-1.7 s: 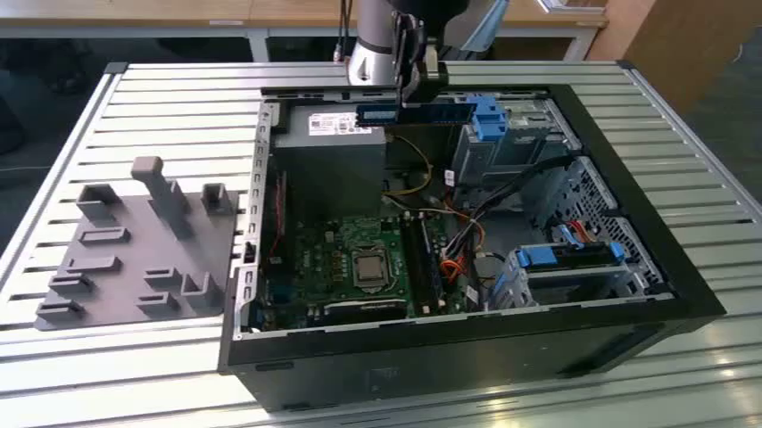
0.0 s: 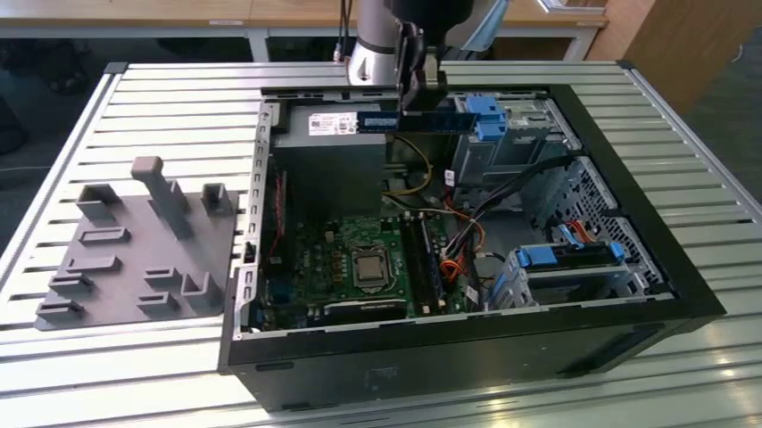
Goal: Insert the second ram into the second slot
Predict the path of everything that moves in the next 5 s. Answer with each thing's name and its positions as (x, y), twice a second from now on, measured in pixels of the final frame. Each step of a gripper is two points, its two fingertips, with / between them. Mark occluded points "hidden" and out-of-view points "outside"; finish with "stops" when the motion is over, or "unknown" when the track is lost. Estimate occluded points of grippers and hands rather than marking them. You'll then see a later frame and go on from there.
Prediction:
blue RAM stick: (418, 122) (418, 124) (418, 126) (418, 128) (418, 131) (418, 133) (418, 138) (422, 149) (424, 159) (423, 161) (422, 166)
gripper: (404, 138)/(405, 141) (405, 140)/(405, 142) (405, 141)/(405, 144) (405, 143)/(404, 145) (405, 144)/(404, 147) (406, 146)/(404, 149) (407, 151)/(405, 153) (409, 163)/(408, 166) (411, 173)/(410, 176) (411, 176)/(410, 179) (412, 179)/(409, 182)

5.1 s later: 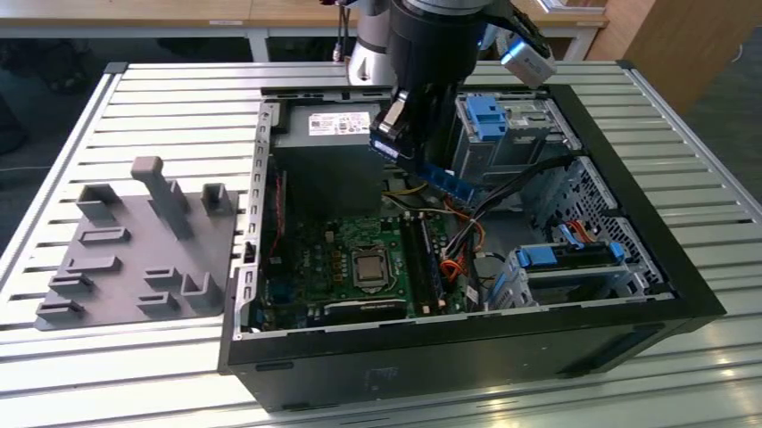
blue RAM stick: (421, 166) (421, 172) (421, 177) (421, 181) (421, 185) (420, 189) (419, 192) (418, 196) (418, 201) (418, 207) (419, 214)
gripper: (412, 180)/(409, 182) (412, 183)/(409, 185) (412, 186)/(409, 188) (412, 188)/(409, 190) (413, 191)/(409, 192) (413, 193)/(410, 194) (413, 195)/(410, 196) (414, 197)/(410, 198) (414, 201)/(410, 202) (414, 206)/(410, 206) (415, 211)/(411, 211)

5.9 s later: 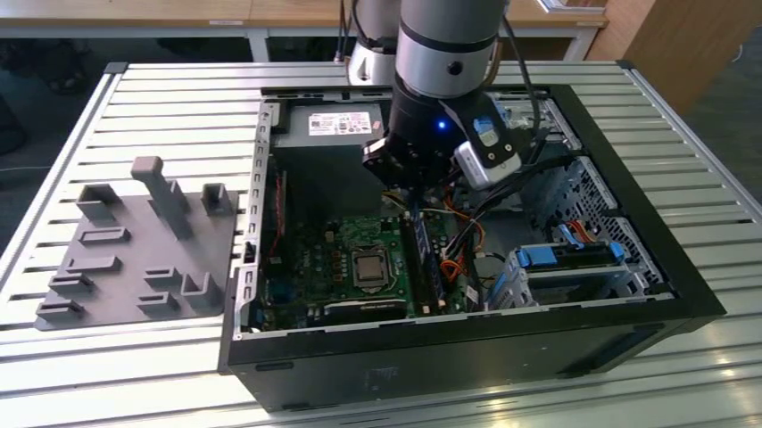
blue RAM stick: (419, 225) (419, 225) (419, 226) (419, 227) (420, 230) (421, 236) (422, 241) (423, 246) (423, 248) stops
gripper: (419, 218)/(416, 219) (419, 220)/(416, 220) (419, 220)/(416, 221) (419, 220)/(416, 221) (422, 223)/(418, 223) (423, 227)/(419, 227) (422, 233)/(419, 234) (423, 240)/(420, 240) (423, 242)/(420, 242) (423, 243)/(420, 243) (424, 249)/(420, 249)

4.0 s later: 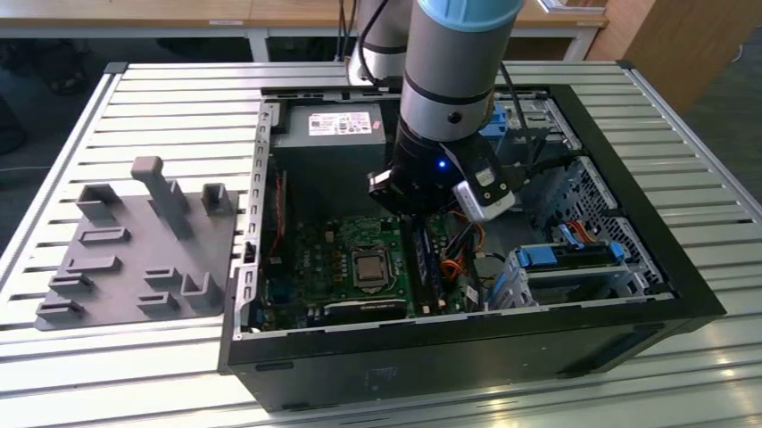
gripper: (423, 242)/(420, 242) (423, 243)/(420, 243) (424, 249)/(420, 249) (424, 252)/(420, 253) (424, 253)/(420, 253) (424, 253)/(421, 253) (424, 255)/(421, 255) stops

